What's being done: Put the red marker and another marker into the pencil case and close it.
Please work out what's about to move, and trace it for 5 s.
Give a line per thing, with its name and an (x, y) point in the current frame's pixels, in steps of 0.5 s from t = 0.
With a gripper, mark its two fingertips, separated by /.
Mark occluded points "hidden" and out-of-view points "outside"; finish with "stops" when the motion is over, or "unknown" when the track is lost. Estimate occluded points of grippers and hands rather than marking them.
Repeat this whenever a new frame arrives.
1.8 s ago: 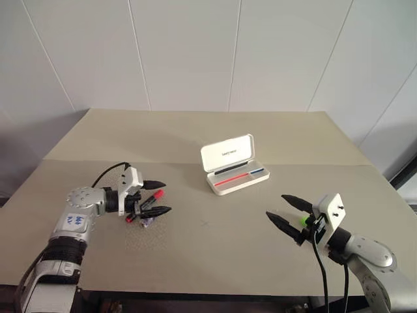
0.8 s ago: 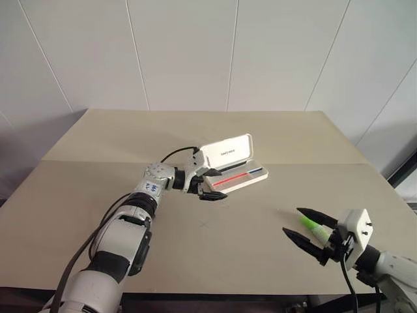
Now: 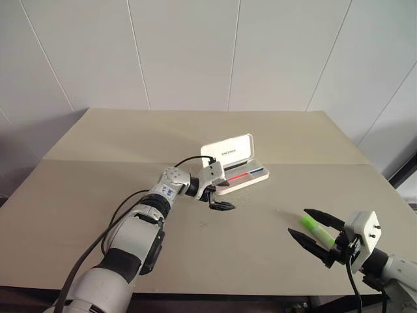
white pencil case: (233, 165) (234, 165) (234, 164) (230, 163) (219, 159) (217, 175) (215, 191) (218, 198) (223, 200) (226, 200) (228, 201)
left gripper: (230, 185)/(235, 207) (228, 187)/(234, 209) (226, 186)/(230, 202) (221, 185)/(223, 192) (210, 183)/(212, 188) (202, 202)/(203, 207) (193, 220)/(195, 226) (197, 227)/(198, 233) (204, 228)/(205, 234) (210, 227)/(210, 237) (215, 224)/(214, 244)
right gripper: (304, 209)/(288, 228) (303, 207)/(287, 226) (302, 205)/(286, 224) (301, 204)/(284, 222) (301, 203)/(285, 222) (300, 203)/(284, 221) (299, 203)/(284, 221) (298, 202)/(284, 220) stops

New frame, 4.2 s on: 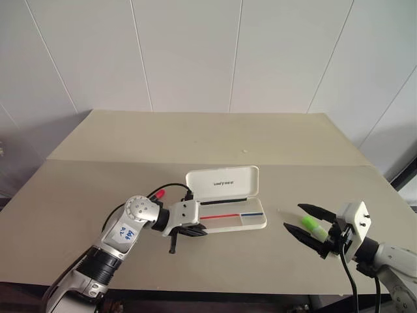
red-capped black marker: (144, 207) hidden hidden hidden (144, 207) (144, 207) (144, 207) (144, 207) (146, 200) (174, 184) (202, 168)
left gripper: (207, 228)/(207, 233) (212, 225)/(211, 240) (218, 223)/(216, 246) (223, 218)/(220, 250) (189, 173)/(201, 201) (142, 183)/(160, 201) (140, 193)/(156, 209) (140, 196)/(155, 207) (150, 196)/(155, 201) (178, 180)/(181, 186) (205, 164)/(208, 172)
right gripper: (298, 205)/(283, 223) (296, 203)/(282, 222) (294, 202)/(280, 220) (293, 200)/(279, 219) (293, 203)/(281, 223) (287, 198)/(280, 220) (287, 196)/(286, 224) (286, 196)/(284, 223) (286, 195)/(282, 221) stops

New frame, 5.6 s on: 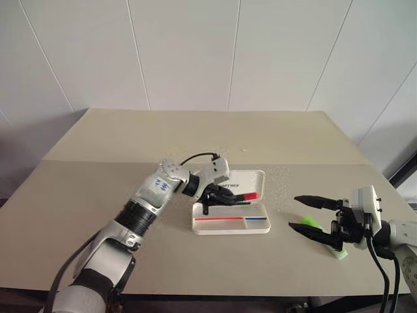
red-capped black marker: (233, 198) (239, 204) (237, 210) stops
green highlighter: (324, 237) (324, 237) (324, 237) (324, 237) (324, 237) (323, 235) (316, 222) (273, 209) (226, 215) (218, 225) (218, 225)
left gripper: (235, 195)/(236, 202) (242, 202)/(243, 208) (239, 193)/(243, 218) (229, 186)/(232, 214) (202, 186)/(202, 216) (182, 188)/(180, 219) (178, 188)/(177, 220) (165, 195)/(164, 225) (161, 202)/(162, 233) (160, 202)/(161, 234) (156, 196)/(161, 225)
right gripper: (294, 198)/(288, 224) (295, 200)/(288, 224) (300, 202)/(291, 225) (320, 215)/(304, 230) (328, 225)/(311, 236) (330, 228)/(314, 237) (319, 216)/(307, 224) (273, 203)/(269, 215) (220, 208)/(224, 222) (215, 207)/(217, 228) (222, 203)/(223, 229)

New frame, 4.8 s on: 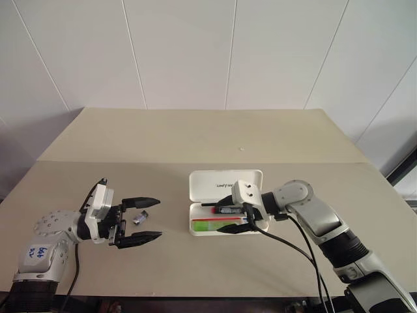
small purple eraser: (143, 217) (143, 217) (143, 217) (140, 215) (140, 210) (154, 195) (188, 181) (226, 190) (250, 203) (258, 211) (258, 216)
left gripper: (160, 202)/(162, 233) (149, 188)/(160, 214) (145, 199)/(158, 220) (141, 207)/(152, 219) (143, 205)/(148, 210) (158, 191)/(161, 197) (193, 177)/(194, 185) (231, 188)/(230, 195) (254, 201)/(252, 207) (262, 209)/(260, 215) (263, 214)/(261, 220)
right gripper: (214, 205)/(216, 230) (233, 198)/(234, 227) (251, 197)/(249, 224) (263, 197)/(258, 222) (265, 197)/(259, 221) (265, 195)/(259, 219) (268, 195)/(262, 219) (294, 204)/(289, 230) (315, 213)/(309, 240) (318, 214)/(312, 240) (317, 210)/(310, 236)

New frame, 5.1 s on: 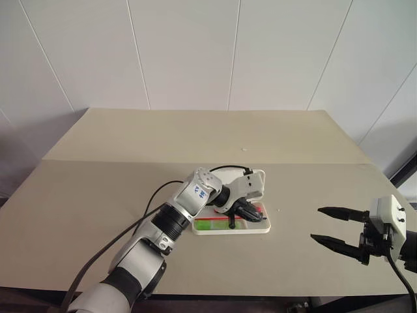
white pencil case: (230, 202) (230, 202) (230, 202) (230, 202) (230, 202) (230, 202) (230, 204) (231, 213) (231, 216) stops
left gripper: (263, 215)/(261, 220) (262, 199)/(264, 218) (259, 176)/(263, 206) (215, 169)/(216, 182) (183, 164)/(182, 167) (173, 157)/(173, 159) (191, 172)/(190, 174) (196, 190)/(196, 193) (206, 205)/(205, 208) (212, 212)/(210, 215) (210, 198)/(211, 208)
right gripper: (317, 209)/(310, 235) (317, 208)/(310, 234) (316, 208)/(309, 233) (308, 197)/(303, 222) (303, 187)/(300, 212) (309, 181)/(307, 204) (318, 178)/(317, 200) (317, 182)/(317, 205) (314, 182)/(314, 204) stops

